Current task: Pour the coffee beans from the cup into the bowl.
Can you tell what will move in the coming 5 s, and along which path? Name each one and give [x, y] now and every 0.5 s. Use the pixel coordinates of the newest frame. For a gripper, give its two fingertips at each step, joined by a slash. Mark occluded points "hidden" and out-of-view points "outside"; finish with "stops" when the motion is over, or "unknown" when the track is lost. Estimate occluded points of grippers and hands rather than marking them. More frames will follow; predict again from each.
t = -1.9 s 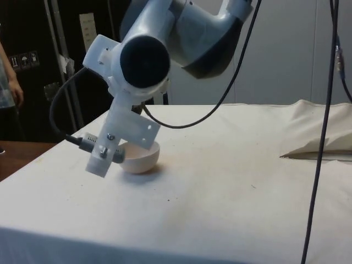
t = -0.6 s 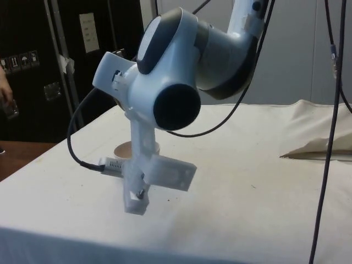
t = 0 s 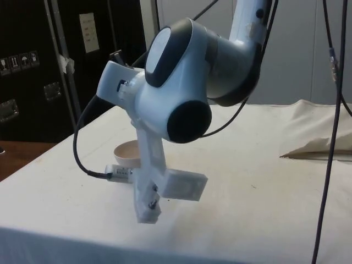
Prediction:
dark brown cup: [121, 86] [117, 86] [118, 85] [119, 84] [122, 84] [123, 79] [123, 76] [123, 74] [128, 74] [135, 81] [141, 85]
robot gripper: [120, 83]/[127, 79] [117, 84]/[124, 80] [118, 83]/[124, 79] [119, 81]/[126, 78] [121, 79]/[128, 75] [122, 74]/[128, 70] [122, 71]/[128, 68] [123, 68]/[129, 65] [127, 67]/[134, 64] [133, 73]/[140, 70] [139, 77]/[145, 74]

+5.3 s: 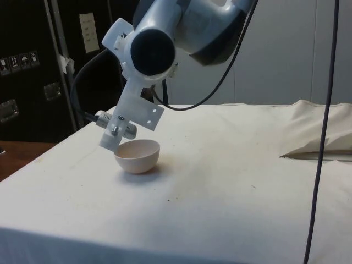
dark brown cup: [144, 86] [150, 87] [155, 91] [160, 95] [162, 97] [165, 100] [167, 103] [169, 106] [174, 110] [178, 114] [182, 118]
robot gripper: [141, 78]/[148, 75] [147, 79]/[153, 76] [152, 82]/[159, 80] [156, 86]/[163, 84] [159, 90]/[166, 87] [162, 93]/[168, 91] [164, 96]/[170, 94] [166, 100]/[172, 97] [170, 104]/[176, 102] [175, 108]/[181, 106] [179, 112]/[185, 109]

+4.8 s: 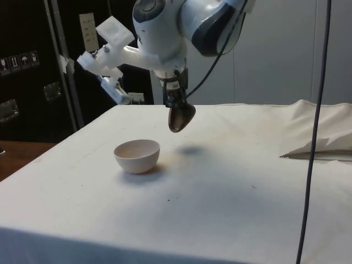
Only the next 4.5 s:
dark brown cup: [181, 117] [183, 120] [186, 123] [187, 123] [188, 122] [188, 122] [187, 122] [187, 126] [187, 130] [187, 130]
robot gripper: [178, 111]/[184, 108] [181, 114]/[186, 111] [184, 118]/[189, 114] [185, 118]/[191, 114] [186, 118]/[192, 114] [188, 118]/[193, 114] [188, 118]/[193, 114] [188, 121]/[193, 117] [186, 123]/[195, 115] [183, 122]/[197, 108]

